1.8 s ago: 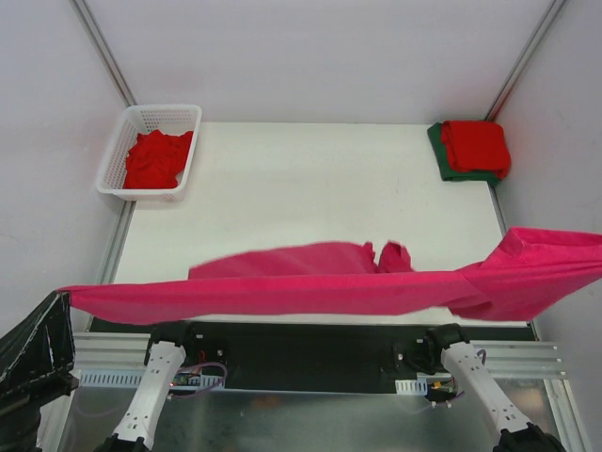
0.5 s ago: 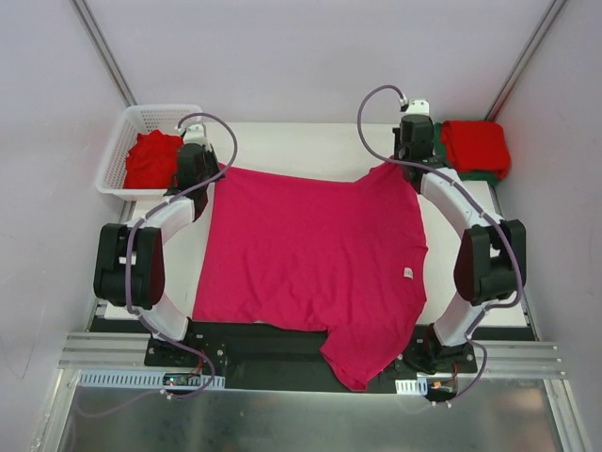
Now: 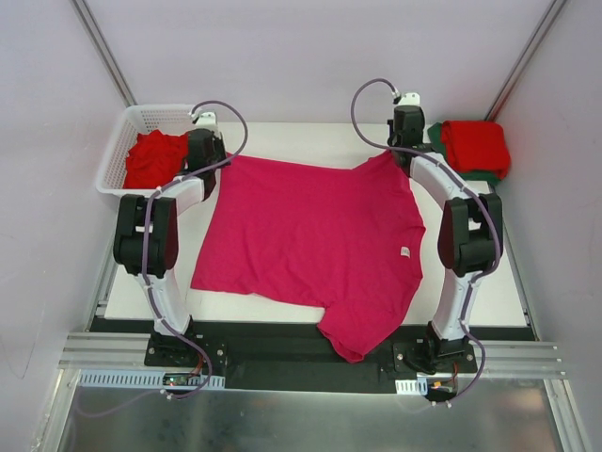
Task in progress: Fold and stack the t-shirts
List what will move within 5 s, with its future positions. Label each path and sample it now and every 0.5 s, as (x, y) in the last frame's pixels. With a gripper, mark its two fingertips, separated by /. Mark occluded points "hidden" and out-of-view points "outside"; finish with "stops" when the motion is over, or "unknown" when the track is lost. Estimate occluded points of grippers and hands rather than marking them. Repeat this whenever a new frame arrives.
robot's left gripper: (221, 150)/(221, 150) (223, 145)/(224, 145) (201, 144)/(227, 143) (197, 154)/(228, 150) (236, 209)/(267, 210) (237, 218)/(267, 219) (234, 220)/(265, 221) (233, 220)/(263, 221) stops
robot's right gripper: (405, 140)/(405, 140) (403, 135)/(403, 135) (391, 135)/(420, 132) (391, 147)/(423, 149) (370, 214)/(379, 213) (368, 232)/(368, 232) (371, 236)/(371, 236) (380, 230)/(380, 230) (383, 224)/(383, 224) (388, 210)/(388, 210) (393, 216)/(393, 216)

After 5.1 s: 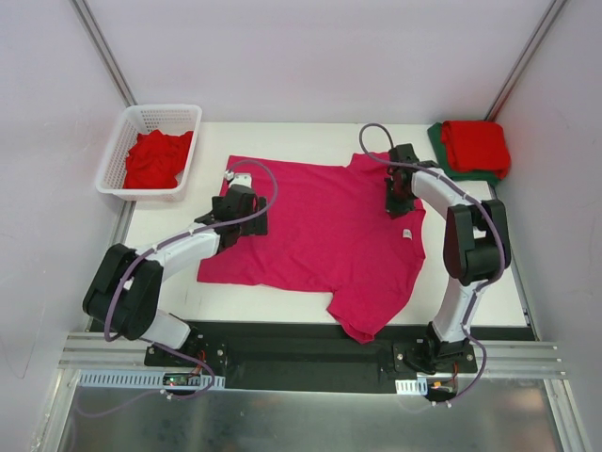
pink t-shirt: (324, 232) (324, 232) (324, 231) (324, 231) (324, 231) (324, 231) (324, 229) (325, 226) (325, 224) (325, 221) (325, 218)
robot's left gripper: (231, 222)/(261, 223) (237, 211)/(267, 213) (240, 205)/(269, 207) (243, 197)/(270, 200) (265, 206)/(265, 206) (265, 207)/(265, 207) (266, 197)/(266, 197) (268, 192)/(268, 192) (263, 191)/(263, 191) stops
robot's right gripper: (393, 217)/(393, 217) (385, 209)/(385, 209) (392, 193)/(392, 193) (396, 194)/(396, 194) (377, 208)/(377, 208) (373, 208)/(373, 208) (376, 206)/(376, 206) (379, 198)/(379, 198) (383, 192)/(383, 192) (386, 188)/(386, 188) (394, 182)/(394, 182)

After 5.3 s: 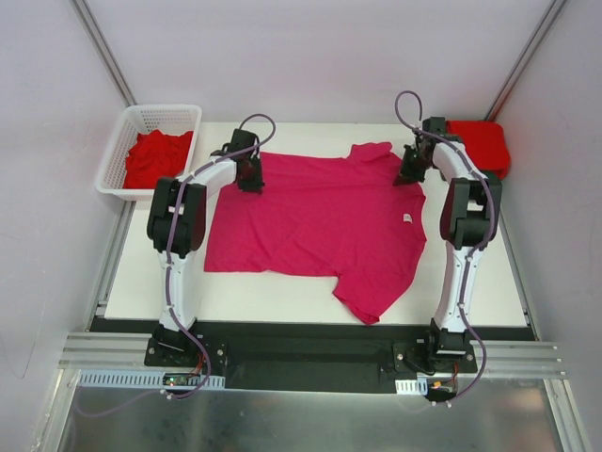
robot's left gripper: (260, 190)/(261, 190) (240, 167)/(259, 164) (217, 246)/(246, 237) (214, 268)/(241, 254) (198, 269)/(223, 250) (200, 266)/(225, 248) (200, 264)/(225, 246) (200, 264)/(225, 246) (200, 264)/(225, 247) (200, 270)/(222, 254) (199, 276)/(215, 264)
robot's right gripper: (396, 183)/(396, 183) (396, 149)/(413, 153) (365, 235)/(392, 237) (371, 276)/(398, 279) (367, 296)/(395, 299) (366, 318)/(392, 317) (374, 316)/(388, 317) (376, 316)/(381, 316) stops

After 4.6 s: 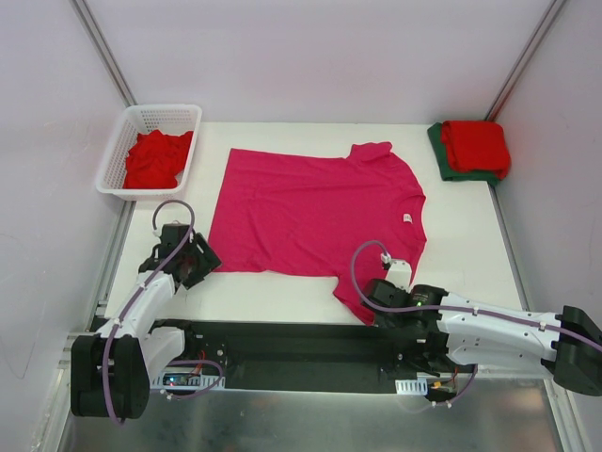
pink t-shirt: (325, 218) (325, 218) (325, 218) (325, 218) (325, 216) (324, 213) (324, 209) (324, 203) (323, 200) stops
robot's left gripper: (203, 276)/(220, 263) (198, 274)/(213, 263) (205, 266)/(208, 264) (206, 265)/(207, 265) (207, 247)/(207, 247) (207, 246)/(208, 246) (207, 225)/(207, 225) (207, 205)/(207, 205) (208, 203)/(209, 202) stops
robot's right gripper: (379, 317)/(379, 317) (379, 317)/(379, 317) (379, 317)/(379, 317) (380, 315)/(380, 315) (393, 288)/(393, 288) (414, 261)/(414, 261) (409, 239)/(409, 239) (410, 225)/(410, 225) (406, 194)/(406, 194) (393, 184)/(393, 184) (376, 221)/(376, 221)

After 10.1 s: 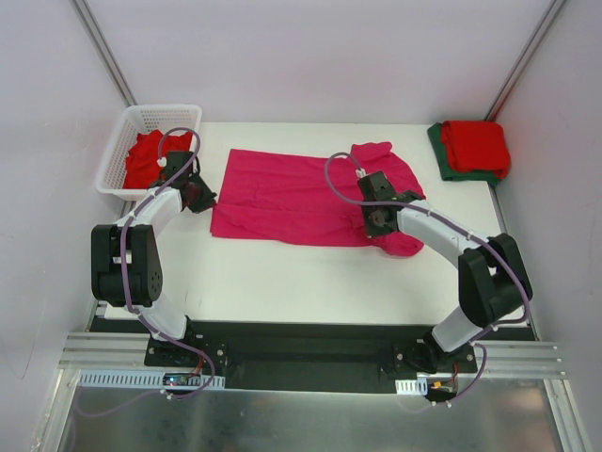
robot's left gripper: (214, 203)/(214, 202) (214, 203)/(214, 202) (213, 203)/(214, 202) (210, 193)/(210, 193) (209, 190)/(210, 190) (209, 173)/(209, 173) (210, 165)/(210, 165) (214, 166)/(215, 166) (220, 172)/(221, 172) (220, 181)/(220, 181) (217, 217)/(218, 217)
robot's right gripper: (375, 233)/(375, 233) (381, 229)/(381, 229) (405, 201)/(405, 201) (428, 185)/(428, 185) (429, 167)/(429, 167) (427, 171)/(427, 171) (428, 170)/(428, 170) (415, 163)/(415, 163) (406, 159)/(406, 159) (409, 172)/(409, 172) (408, 230)/(408, 230)

